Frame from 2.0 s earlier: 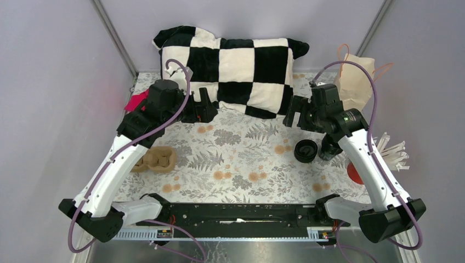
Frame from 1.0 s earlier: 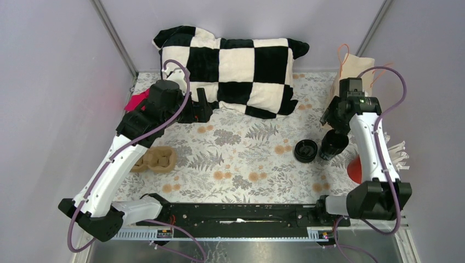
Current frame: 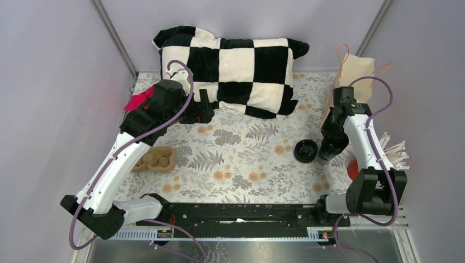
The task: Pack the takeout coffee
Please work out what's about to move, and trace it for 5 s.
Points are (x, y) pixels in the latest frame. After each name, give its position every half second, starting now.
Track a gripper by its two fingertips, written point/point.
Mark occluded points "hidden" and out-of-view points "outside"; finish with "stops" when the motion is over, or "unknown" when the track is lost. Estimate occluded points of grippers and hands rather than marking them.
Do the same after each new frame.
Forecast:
dark coffee cup: (334, 143) (334, 143) (335, 143) (336, 143) (342, 137) (321, 122) (284, 123) (245, 134) (242, 135) stops
robot's left gripper: (191, 112)/(213, 112) (191, 112)/(213, 112) (191, 112)/(214, 112) (191, 112)/(214, 113) (193, 113)/(215, 113) (193, 113)/(216, 113) (187, 116)/(210, 115) (177, 121)/(200, 118) (179, 121)/(202, 118) (186, 121)/(208, 119) (187, 122)/(209, 119)
robot's right gripper: (325, 135)/(328, 137) (325, 135)/(329, 137) (327, 133)/(329, 134) (328, 134)/(328, 134) (332, 130)/(332, 130) (336, 111)/(336, 111) (252, 126)/(252, 126) (234, 131)/(236, 130) (266, 129)/(280, 126) (310, 147)/(321, 148) (309, 149)/(319, 152)

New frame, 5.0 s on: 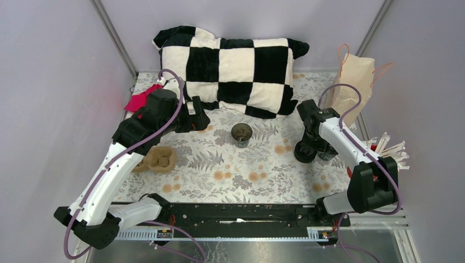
black cup lid: (305, 150) (305, 150) (304, 149) (295, 134) (259, 133) (236, 125) (232, 105) (229, 86) (227, 78) (226, 75) (225, 73)
robot's left gripper: (187, 122)/(209, 119) (187, 122)/(209, 120) (187, 122)/(209, 120) (203, 121)/(223, 119) (223, 130)/(237, 125) (226, 133)/(231, 132) (229, 132)/(231, 131) (228, 91)/(227, 88) (228, 82)/(227, 80) stops
robot's right gripper: (309, 149)/(319, 152) (310, 152)/(318, 155) (313, 153)/(315, 154) (301, 132)/(303, 133) (249, 134)/(251, 134) (245, 131)/(247, 130) (236, 130)/(252, 127) (242, 86)/(247, 91) (231, 68)/(232, 72) (229, 77)/(227, 77) (228, 80)/(226, 75)

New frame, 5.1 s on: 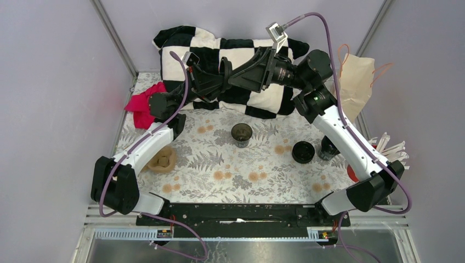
black cup lid: (225, 73) (228, 75) (228, 76) (227, 76) (230, 82) (241, 95) (251, 115) (245, 124) (242, 131) stops
robot's left gripper: (230, 79)/(228, 77) (232, 81)/(230, 80) (232, 82)/(230, 80) (232, 83)/(229, 80) (234, 94)/(221, 80) (212, 111)/(208, 91) (210, 134)/(217, 115) (205, 139)/(219, 126) (196, 142)/(212, 132) stops
robot's right gripper: (227, 80)/(227, 75) (230, 78)/(231, 75) (228, 78)/(225, 76) (228, 78)/(224, 76) (226, 80)/(224, 80) (237, 92)/(247, 94) (247, 117)/(262, 115) (238, 127)/(254, 121) (237, 132)/(252, 125) stops

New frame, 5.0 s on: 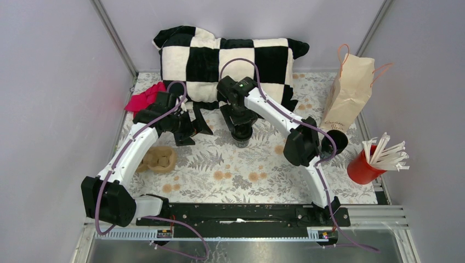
robot's left gripper: (195, 142)/(212, 133) (195, 142)/(212, 133) (195, 142)/(212, 133) (197, 142)/(214, 133) (219, 135)/(229, 127) (226, 127)/(234, 121) (231, 130)/(239, 126) (231, 130)/(239, 126) (230, 132)/(241, 126) (223, 123)/(232, 118) (231, 128)/(239, 124)
robot's right gripper: (235, 132)/(250, 126) (235, 133)/(250, 127) (234, 133)/(250, 126) (234, 128)/(253, 122) (246, 125)/(260, 129) (243, 127)/(255, 132) stops

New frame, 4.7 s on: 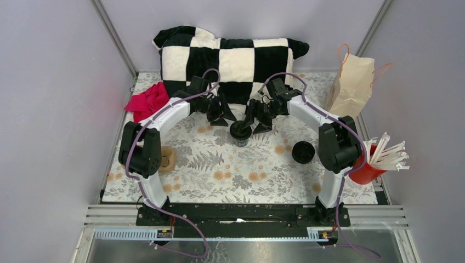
robot's left gripper: (229, 124)/(236, 120) (232, 128)/(239, 124) (232, 123)/(242, 117) (230, 127)/(240, 121) (232, 134)/(239, 130) (232, 133)/(239, 130) (232, 133)/(239, 130) (233, 135)/(239, 132) stops
robot's right gripper: (242, 128)/(253, 133) (241, 128)/(252, 133) (242, 130)/(253, 135) (244, 130)/(253, 136) (243, 131)/(252, 137) (253, 130)/(258, 136) (249, 132)/(253, 136) (250, 136)/(252, 138) (250, 135)/(255, 140) (241, 138)/(249, 145) (241, 139)/(248, 146)

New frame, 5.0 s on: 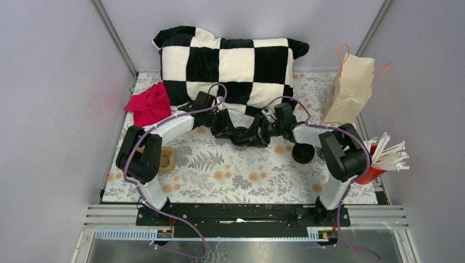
dark coffee cup: (240, 139) (240, 139) (240, 139) (240, 139) (238, 137) (234, 136) (233, 136) (232, 136) (232, 136) (231, 133) (222, 122)
black cup lid: (240, 135) (240, 134) (240, 134) (240, 134) (238, 134) (234, 131) (232, 131) (232, 131) (232, 131) (231, 129) (221, 117)
robot's left gripper: (233, 138)/(238, 136) (233, 137)/(238, 135) (233, 139)/(238, 137) (233, 139)/(237, 137) (231, 135)/(237, 132) (217, 141)/(233, 135) (216, 133)/(233, 127) (196, 127)/(216, 122) (179, 122)/(201, 115) stops
robot's right gripper: (241, 140)/(248, 146) (242, 137)/(248, 143) (242, 139)/(248, 144) (243, 140)/(248, 145) (243, 134)/(251, 139) (244, 135)/(256, 141) (241, 127)/(253, 133) (233, 123)/(251, 122) (226, 136)/(243, 127) (226, 134)/(240, 126) (215, 122)/(229, 115)

